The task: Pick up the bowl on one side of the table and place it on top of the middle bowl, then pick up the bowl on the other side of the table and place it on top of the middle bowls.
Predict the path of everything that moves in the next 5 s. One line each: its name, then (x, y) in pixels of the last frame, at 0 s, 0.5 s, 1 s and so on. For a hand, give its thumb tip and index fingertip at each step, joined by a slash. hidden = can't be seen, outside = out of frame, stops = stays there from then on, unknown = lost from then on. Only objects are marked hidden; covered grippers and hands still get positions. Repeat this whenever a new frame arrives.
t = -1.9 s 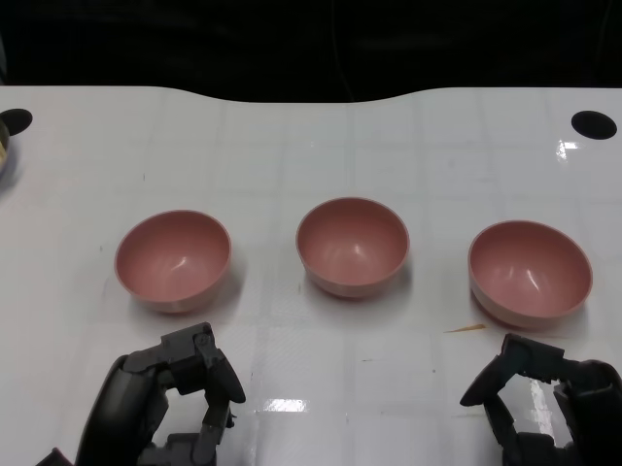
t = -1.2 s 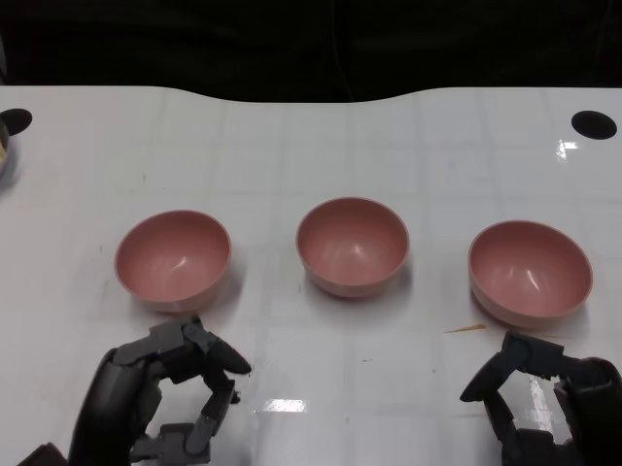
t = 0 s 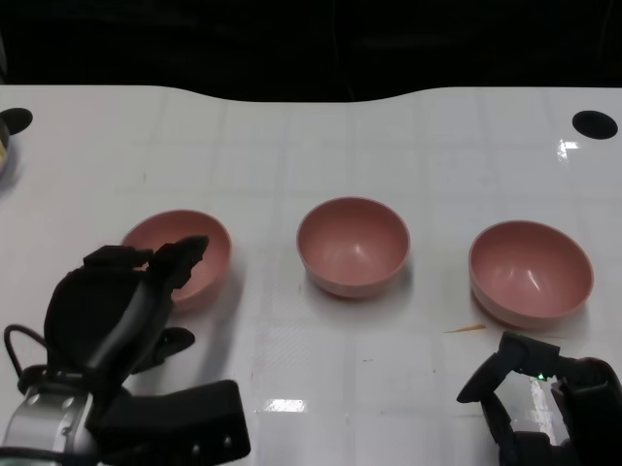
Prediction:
pink bowl: (173, 261) (173, 261) (216, 230) (260, 198) (298, 177) (318, 198) (338, 220) (354, 237) stops
left robot hand: (193, 338)/(206, 239) (187, 329)/(188, 278) (230, 299)/(229, 254) (273, 268)/(270, 231) (310, 248)/(309, 210) (324, 268)/(339, 200) (338, 288)/(369, 190) (343, 309)/(385, 187) (313, 335)/(350, 208) (278, 340)/(302, 279) (209, 349)/(241, 368)
right robot hand: (483, 388)/(458, 400) (481, 389)/(455, 400) (480, 390)/(453, 401) (478, 390)/(451, 401) (477, 391)/(450, 402) (475, 392)/(447, 403) stops

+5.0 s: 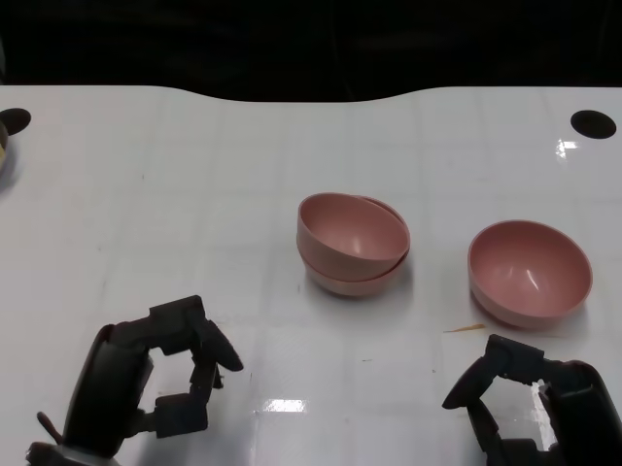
pink bowl: (530, 274) (530, 274) (530, 274) (530, 274) (532, 273) (535, 257) (508, 217) (446, 166) (372, 171) (343, 200) (353, 221)
left robot hand: (209, 349)/(241, 368) (211, 357)/(234, 378) (211, 358)/(232, 379) (214, 361)/(235, 381) (217, 366)/(239, 388) (218, 370)/(240, 392) (217, 370)/(240, 392) (216, 366)/(238, 388) (218, 369)/(241, 392) (221, 373)/(244, 396) (221, 373)/(244, 397)
right robot hand: (471, 394)/(443, 406) (466, 376)/(444, 328) (490, 357)/(486, 250) (508, 347)/(501, 235) (508, 344)/(495, 256) (506, 317)/(501, 269) (480, 277)/(493, 242) (429, 230)/(440, 191) (364, 235)/(370, 195) (346, 257)/(322, 204) (345, 268)/(322, 187)

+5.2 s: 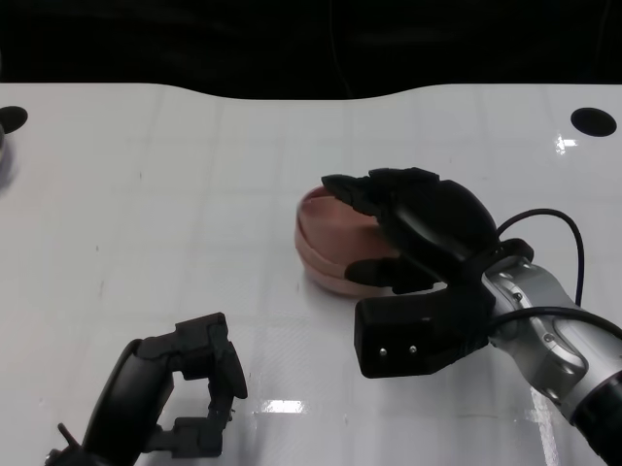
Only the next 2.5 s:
right robot hand: (345, 273)/(323, 180) (348, 272)/(328, 172) (356, 268)/(336, 159) (400, 306)/(374, 236) (444, 345)/(413, 312) (488, 383)/(451, 388)

